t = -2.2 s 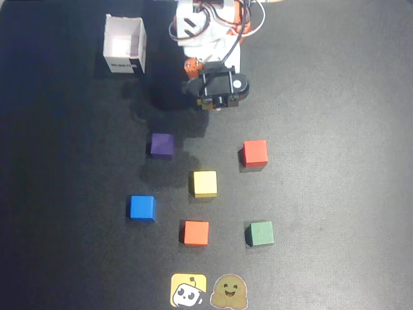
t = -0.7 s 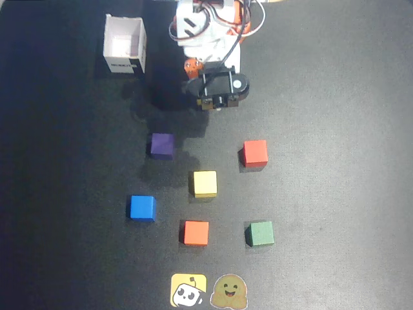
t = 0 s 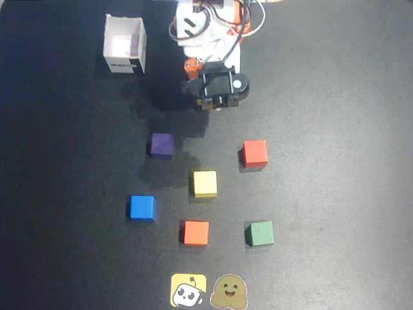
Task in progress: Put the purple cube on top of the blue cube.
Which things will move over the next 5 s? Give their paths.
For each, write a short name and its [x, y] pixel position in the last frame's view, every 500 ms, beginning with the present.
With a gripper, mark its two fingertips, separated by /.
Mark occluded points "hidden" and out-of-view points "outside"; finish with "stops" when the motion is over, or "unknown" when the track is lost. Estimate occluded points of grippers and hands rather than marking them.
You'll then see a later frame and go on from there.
gripper: [214, 106]/[214, 106] [214, 106]/[214, 106] [213, 107]/[209, 106] [211, 116]/[198, 115] [186, 132]/[168, 127] [179, 143]/[156, 137] [180, 145]/[157, 141] [178, 147]/[160, 143] [178, 147]/[161, 144] [177, 148]/[164, 146] [173, 153]/[160, 150]

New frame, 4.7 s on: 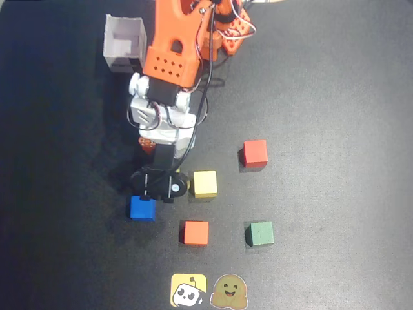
purple cube: hidden hidden [136, 168] hidden hidden hidden hidden hidden hidden hidden [139, 202]
gripper: [175, 153]/[162, 150] [164, 155]/[150, 151] [148, 173]/[133, 169] [147, 189]/[133, 187] [155, 193]/[140, 191] [153, 199]/[139, 197] [152, 203]/[138, 200] [152, 204]/[137, 201] [152, 205]/[130, 200] [153, 187]/[129, 183] [191, 141]/[189, 141]

